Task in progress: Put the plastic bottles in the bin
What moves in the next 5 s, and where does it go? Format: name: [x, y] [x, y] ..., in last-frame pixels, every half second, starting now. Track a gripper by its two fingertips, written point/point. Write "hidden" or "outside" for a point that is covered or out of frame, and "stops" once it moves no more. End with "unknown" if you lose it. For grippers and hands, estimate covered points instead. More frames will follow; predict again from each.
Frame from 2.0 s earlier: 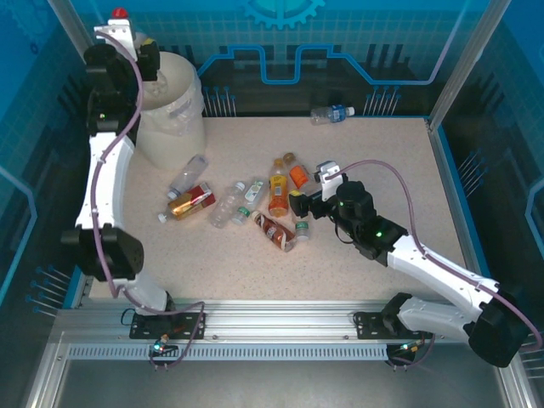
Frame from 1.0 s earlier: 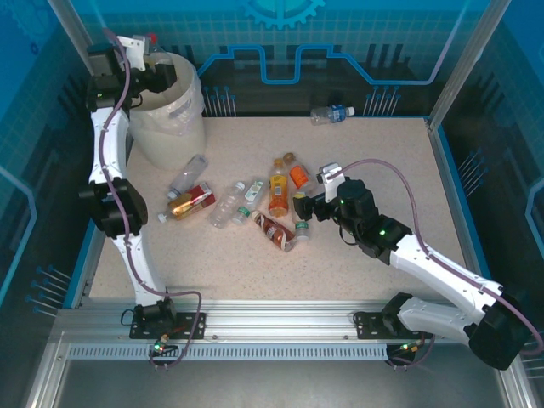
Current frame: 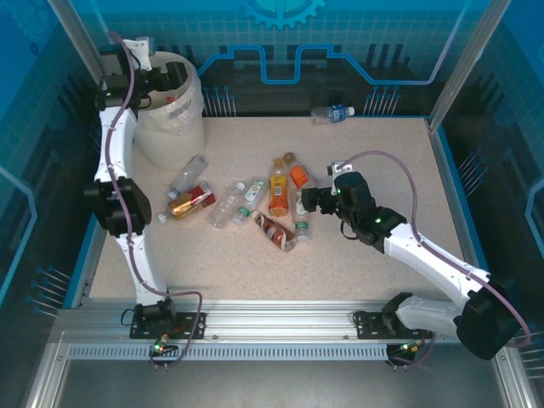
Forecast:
clear bottle with orange label: [298, 174] [298, 174] [300, 172] [302, 168] [304, 165] [310, 164] [317, 164] [296, 172] [283, 176] [277, 175] [258, 164]
robot's left gripper: [158, 70]/[183, 68] [159, 76]/[186, 67] [188, 125]/[211, 114] [190, 149]/[213, 138] [194, 154]/[217, 142] [201, 157]/[223, 146] [228, 163]/[248, 154] [259, 169]/[276, 160] [272, 169]/[285, 162] [280, 166]/[288, 162] [277, 171]/[286, 167]
robot's right gripper: [308, 190]/[338, 187] [311, 187]/[340, 188] [299, 184]/[324, 180] [292, 182]/[315, 178] [300, 182]/[319, 181] [312, 185]/[327, 184] [315, 183]/[331, 181] [288, 194]/[300, 189] [277, 196]/[287, 191] [268, 195]/[276, 190] [266, 194]/[283, 186]

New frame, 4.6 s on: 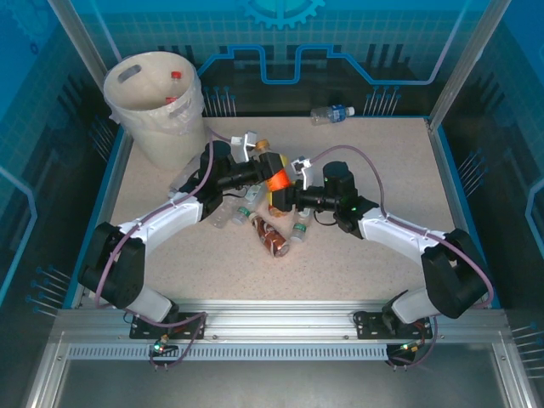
clear bottle with orange label: [275, 174] [254, 162] [233, 149] [214, 137] hidden hidden hidden hidden hidden hidden hidden
robot's left gripper: [280, 166]/[287, 162] [274, 172]/[284, 168] [245, 153]/[260, 152] [181, 103]/[201, 102] [156, 70]/[177, 72] [126, 52]/[147, 53] [119, 83]/[140, 83] [115, 89]/[146, 82] [116, 80]/[148, 67] [165, 112]/[198, 102] [189, 169]/[219, 169]
robot's right gripper: [267, 195]/[276, 190] [268, 193]/[286, 185] [290, 189]/[316, 180] [294, 189]/[320, 180] [296, 189]/[324, 181] [297, 192]/[324, 184] [297, 192]/[324, 183] [297, 192]/[325, 184] [305, 188]/[334, 183] [312, 186]/[342, 185] [311, 187]/[340, 185]

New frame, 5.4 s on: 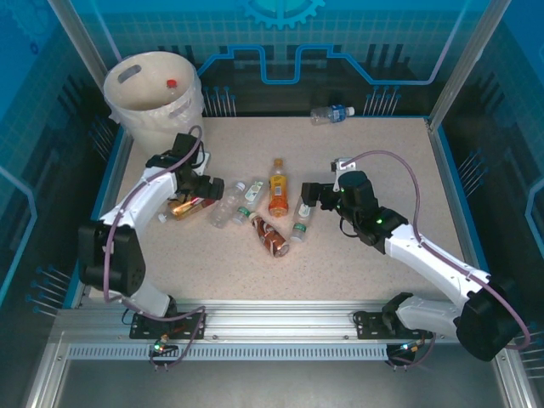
red and gold bottle: [189, 202] [189, 202] [196, 201] [203, 201] [205, 201] [206, 195] [214, 178] [215, 146] [196, 96] [147, 67] [147, 74]
robot's left gripper: [187, 188]/[216, 192] [182, 187]/[207, 197] [193, 191]/[211, 199] [194, 189]/[217, 197] [200, 192]/[218, 200] [200, 192]/[216, 197] [207, 170]/[222, 170] [219, 146]/[231, 145] [196, 95]/[210, 94] [134, 66]/[151, 61] [130, 69]/[146, 65]
robot's right gripper: [308, 184]/[338, 183] [305, 187]/[334, 183] [297, 184]/[326, 179] [297, 185]/[325, 179] [297, 185]/[325, 179] [294, 190]/[321, 180] [287, 193]/[311, 180] [282, 189]/[306, 175] stops

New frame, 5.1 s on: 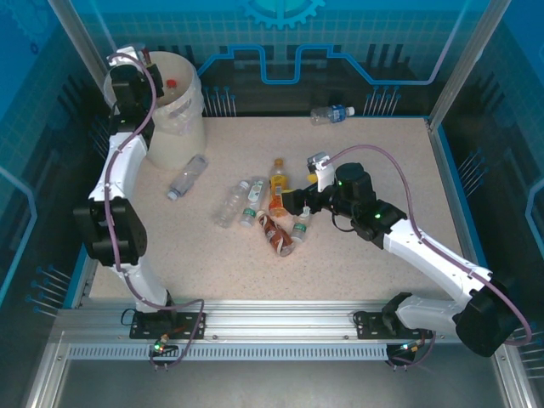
red and gold bottle: [147, 75] [148, 90] [148, 104] hidden [148, 104] stops
clear bottle with green band and cream label: [303, 216] [303, 216] [303, 216] [303, 216] [303, 216] [303, 217] [300, 217] [296, 210] [292, 201] [287, 194] [282, 190]
robot's left gripper: [131, 73]/[147, 69] [125, 88]/[155, 77] [129, 87]/[158, 74] [145, 99]/[169, 82] [165, 126]/[182, 106] [166, 144]/[183, 125] [175, 154]/[191, 134] [192, 154]/[210, 138] [238, 167]/[258, 158] [266, 178]/[284, 174] [272, 183]/[288, 179]
robot's right gripper: [283, 192]/[307, 178] [285, 194]/[310, 180] [291, 189]/[319, 180] [301, 197]/[330, 197] [295, 215]/[320, 219] [293, 227]/[313, 231] [299, 234]/[314, 235] [303, 233]/[315, 232] [299, 215]/[311, 213] [282, 213]/[293, 211] [274, 209]/[284, 205]

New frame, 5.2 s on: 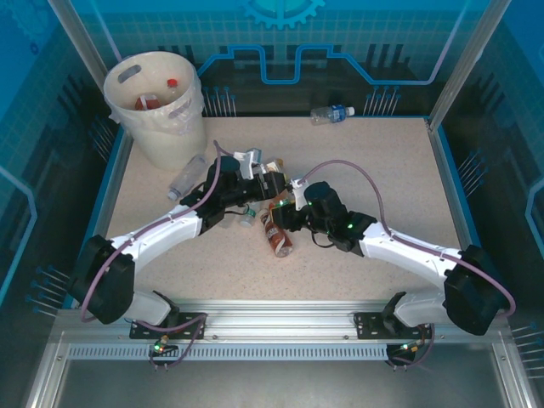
clear bottle with green band and cream label: [280, 189] [274, 188] [252, 176] [219, 132] [182, 87] [156, 78] [149, 86] [151, 98] hidden hidden hidden
robot's left gripper: [275, 183]/[286, 180] [271, 183]/[282, 180] [251, 173]/[264, 169] [213, 127]/[227, 122] [166, 78]/[182, 72] [132, 68]/[144, 57] [138, 78]/[148, 66] [136, 84]/[154, 62] [147, 79]/[172, 61] [160, 98]/[191, 89] [175, 138]/[207, 137]
robot's right gripper: [273, 211]/[283, 206] [265, 212]/[290, 199] [275, 203]/[302, 189] [278, 196]/[307, 183] [277, 192]/[307, 179] [278, 191]/[308, 179] [279, 191]/[309, 180] [281, 192]/[310, 181] [281, 191]/[311, 181] [282, 188]/[312, 180] [286, 185]/[317, 179]

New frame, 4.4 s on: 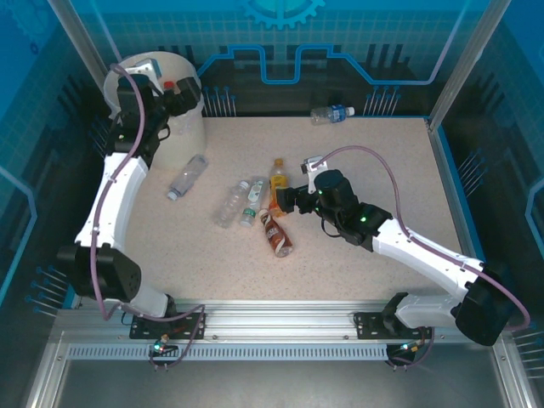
bluish clear bottle: [188, 177] [188, 177] [188, 177] [188, 177] [193, 182] [200, 185] [210, 178] [221, 168] [231, 158] [239, 133] [218, 100]
robot's left gripper: [160, 94]/[190, 83] [174, 130]/[205, 127] [178, 169]/[208, 173] [178, 170]/[204, 182] [183, 174]/[206, 185] [195, 181]/[212, 189] [200, 181]/[212, 186] [209, 178]/[220, 180] [229, 153]/[240, 156] [247, 132]/[256, 134] [224, 89]/[235, 90]
robot's right gripper: [282, 189]/[312, 180] [286, 185]/[317, 179] [284, 186]/[315, 179] [285, 185]/[316, 178] [296, 187]/[327, 181] [301, 185]/[332, 182] [301, 194]/[331, 186] [290, 203]/[316, 188] [285, 203]/[311, 187] [280, 203]/[306, 187] [278, 198]/[303, 183]

